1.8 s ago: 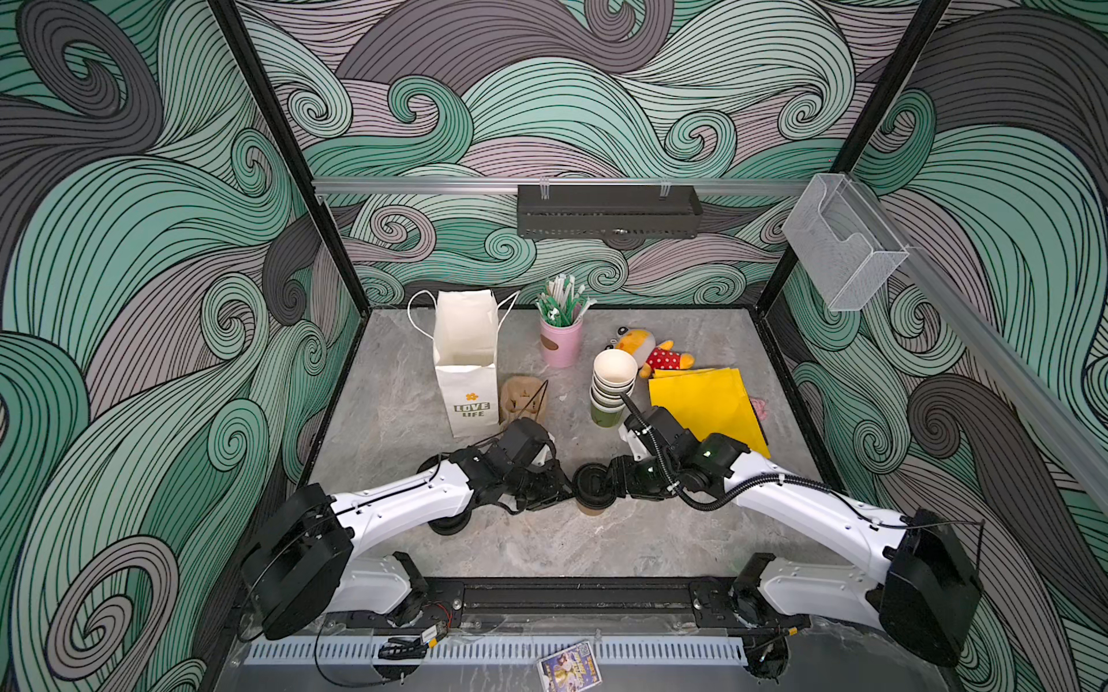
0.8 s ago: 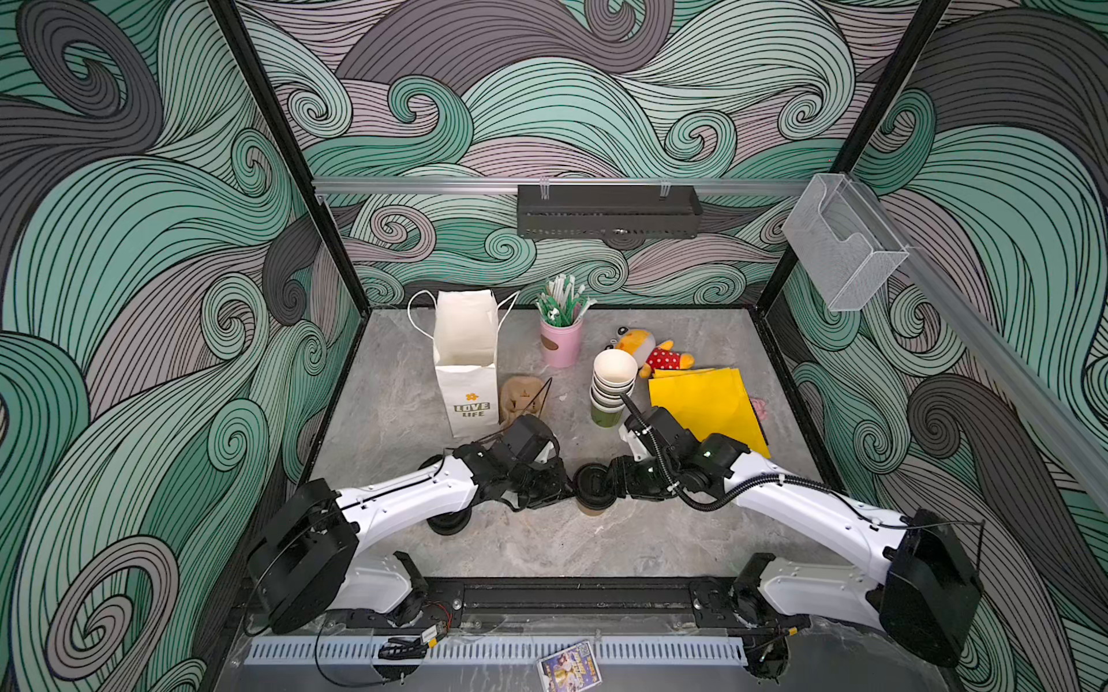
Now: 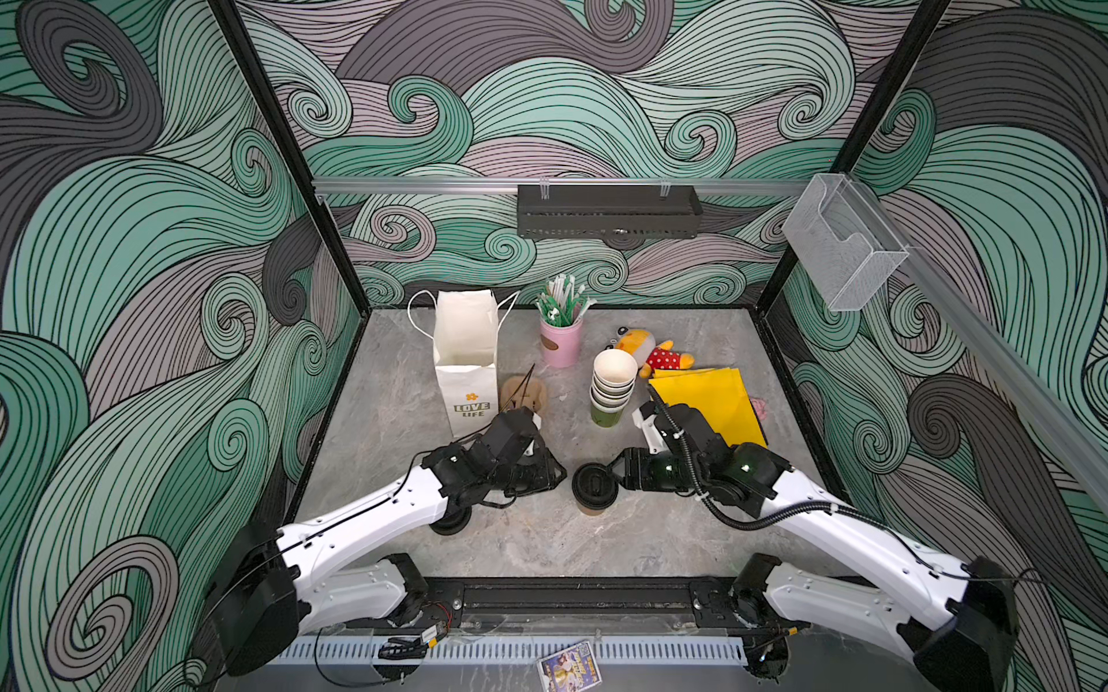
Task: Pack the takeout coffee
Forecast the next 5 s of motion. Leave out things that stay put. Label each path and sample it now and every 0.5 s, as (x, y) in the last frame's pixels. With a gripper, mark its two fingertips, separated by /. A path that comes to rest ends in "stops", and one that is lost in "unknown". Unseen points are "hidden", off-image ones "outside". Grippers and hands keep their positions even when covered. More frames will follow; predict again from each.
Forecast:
green paper cup: (613, 377) (613, 377) (613, 377) (613, 377) (615, 373) (619, 363) (624, 349) (602, 381) (550, 477) (533, 512) (532, 505)
robot's left gripper: (556, 470)/(566, 467) (467, 447)/(483, 439) (468, 457)/(484, 449) (470, 457)/(485, 448) (470, 456)/(485, 448) (470, 456)/(485, 448) (471, 457)/(486, 449) (450, 452)/(471, 440) (426, 474)/(444, 458) (417, 489)/(434, 470) (418, 492)/(435, 473)
robot's right gripper: (606, 472)/(629, 474) (642, 422)/(667, 423) (626, 368)/(645, 367) (629, 369)/(640, 368) (634, 366)/(635, 366) (640, 356)/(641, 357) (651, 344)/(652, 344) (644, 346)/(644, 346) (573, 470)/(573, 470) (551, 495)/(552, 494) (552, 488)/(553, 487)

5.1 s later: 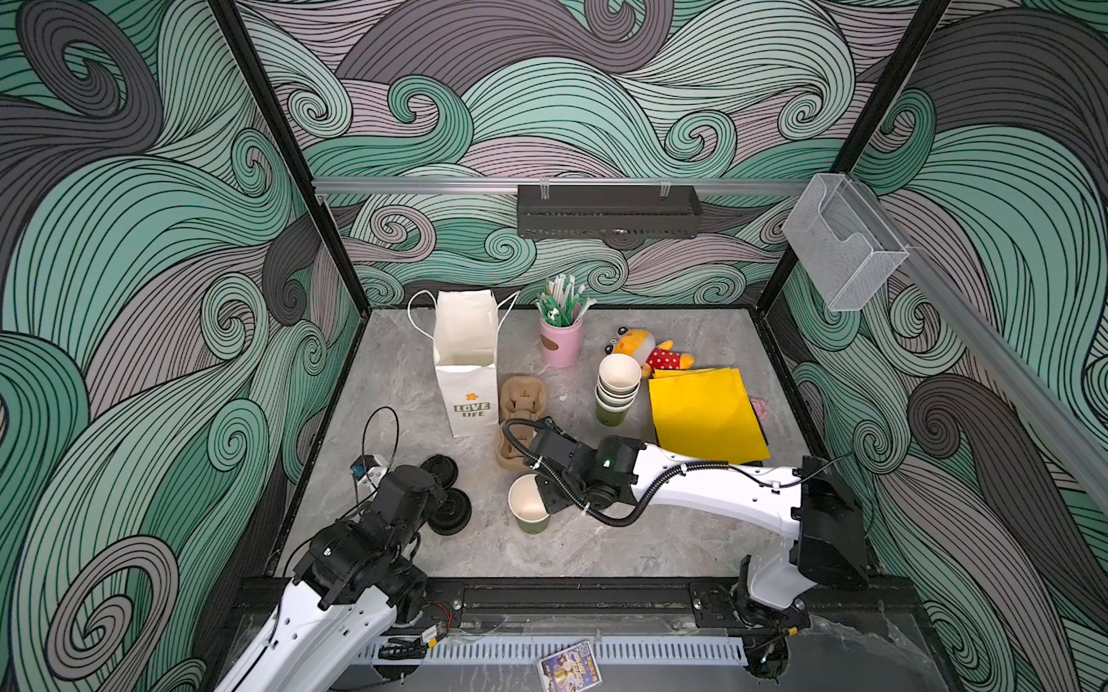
robot's left gripper: (418, 491)/(435, 473) (420, 493)/(437, 474) (430, 496)/(453, 477) (434, 505)/(467, 488) (429, 509)/(464, 492) (431, 507)/(463, 491) (433, 504)/(461, 491) (439, 514)/(467, 501) (445, 515)/(473, 501) (436, 513)/(464, 499) (436, 518)/(469, 501)
robot's right gripper: (551, 487)/(552, 486) (548, 488)/(552, 486) (554, 472)/(568, 466) (567, 463)/(583, 458) (567, 464)/(583, 458) (566, 467)/(581, 461) stops

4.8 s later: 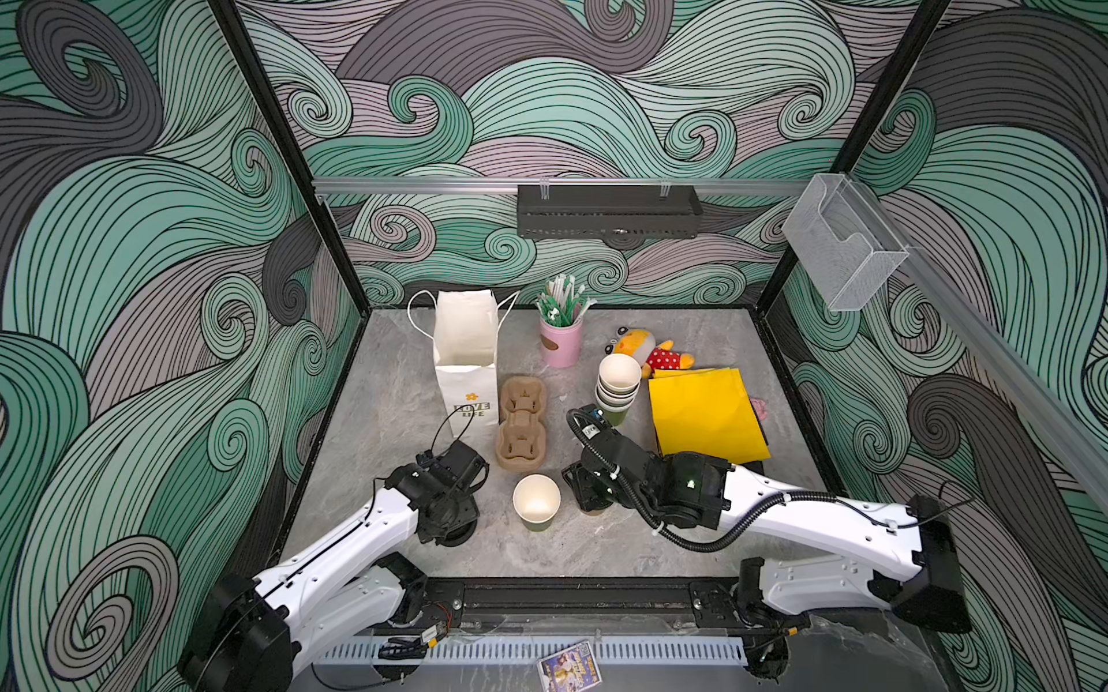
black cup lid: hidden hidden hidden (436, 479) (429, 484) (427, 484) (425, 483) (433, 481) (449, 483) (497, 501) (529, 503)
robot's left gripper: (439, 517)/(467, 503) (428, 508)/(465, 490) (413, 486)/(454, 464) (413, 477)/(448, 456) (409, 484)/(438, 463) (404, 485)/(432, 463) (409, 482)/(432, 463) (406, 483)/(431, 463) (430, 481)/(457, 464) (472, 496)/(504, 495) (514, 491)/(544, 502)
robot's right gripper: (563, 474)/(578, 468) (562, 475)/(578, 468) (562, 475)/(578, 468) (563, 476)/(579, 469) (564, 477)/(580, 470) (563, 479)/(578, 472) (561, 479)/(577, 472) (562, 479)/(577, 472) (567, 473)/(583, 466) (590, 461)/(606, 457) (606, 457)/(623, 453)

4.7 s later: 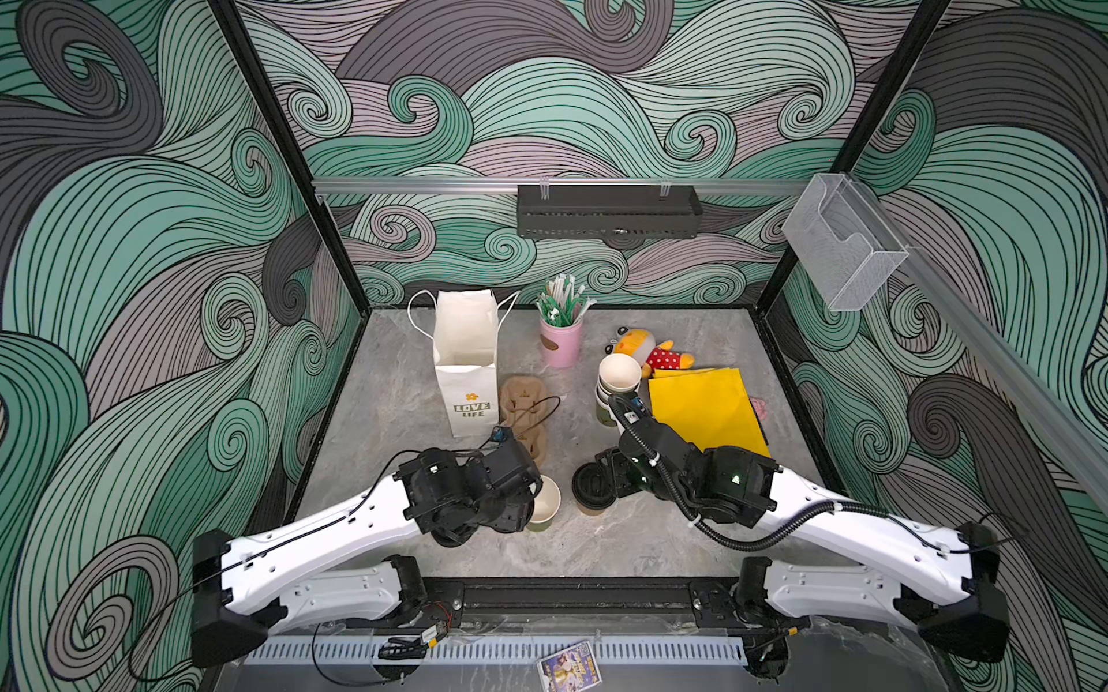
black cup lid: (512, 507) (537, 502) (537, 500) (537, 500) (537, 500) (537, 500) (537, 500) (536, 501) (535, 503) stops
robot's left gripper: (494, 497)/(525, 501) (518, 487)/(548, 499) (523, 485)/(553, 498) (524, 485)/(553, 498) (522, 485)/(551, 498) (522, 486)/(551, 497) (522, 487)/(551, 499) (522, 486)/(550, 500) (518, 487)/(553, 504) stops
robot's right gripper: (596, 459)/(613, 455) (607, 458)/(624, 454) (608, 458)/(624, 454) (608, 459)/(624, 454) (605, 462)/(621, 458) (600, 473)/(615, 471) (595, 471)/(611, 470) (570, 478)/(588, 476) stops

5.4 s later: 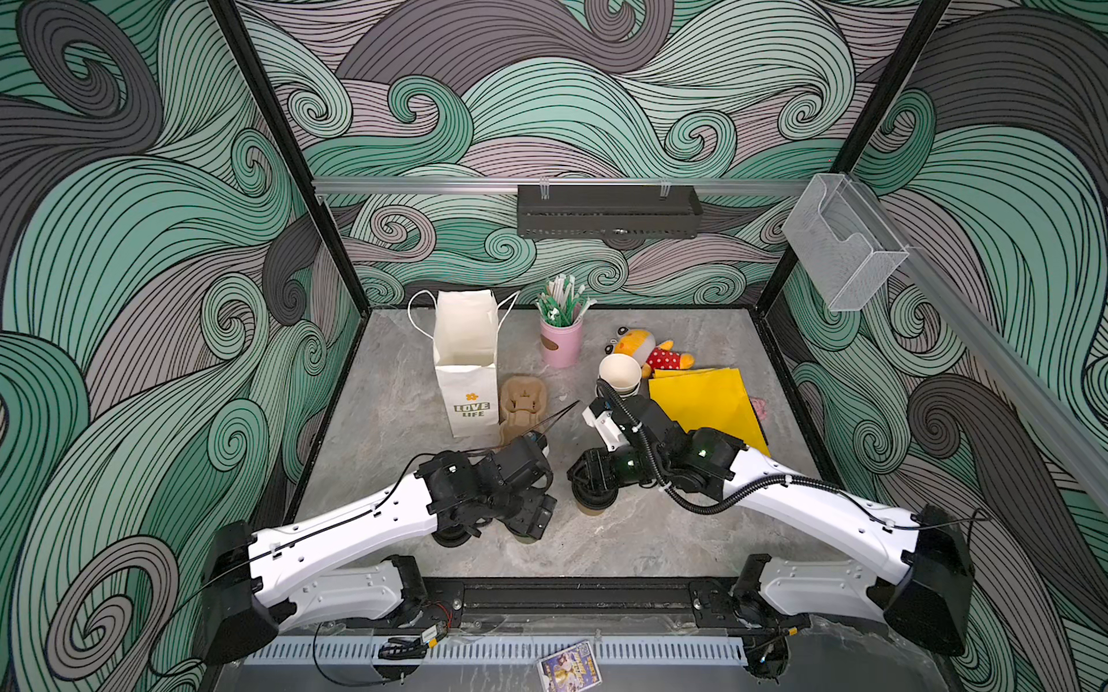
robot's left gripper: (514, 489)/(552, 508) (473, 491)/(514, 490) (483, 506)/(515, 497) (492, 510)/(517, 502) stops
robot's right gripper: (568, 476)/(585, 474) (557, 504)/(575, 497) (530, 516)/(551, 505) (535, 525)/(555, 512) (536, 522)/(555, 510) (535, 523)/(553, 512) (540, 515)/(556, 505) (548, 524)/(561, 517) (548, 523)/(561, 517) (548, 524)/(561, 517) (555, 495)/(564, 491)

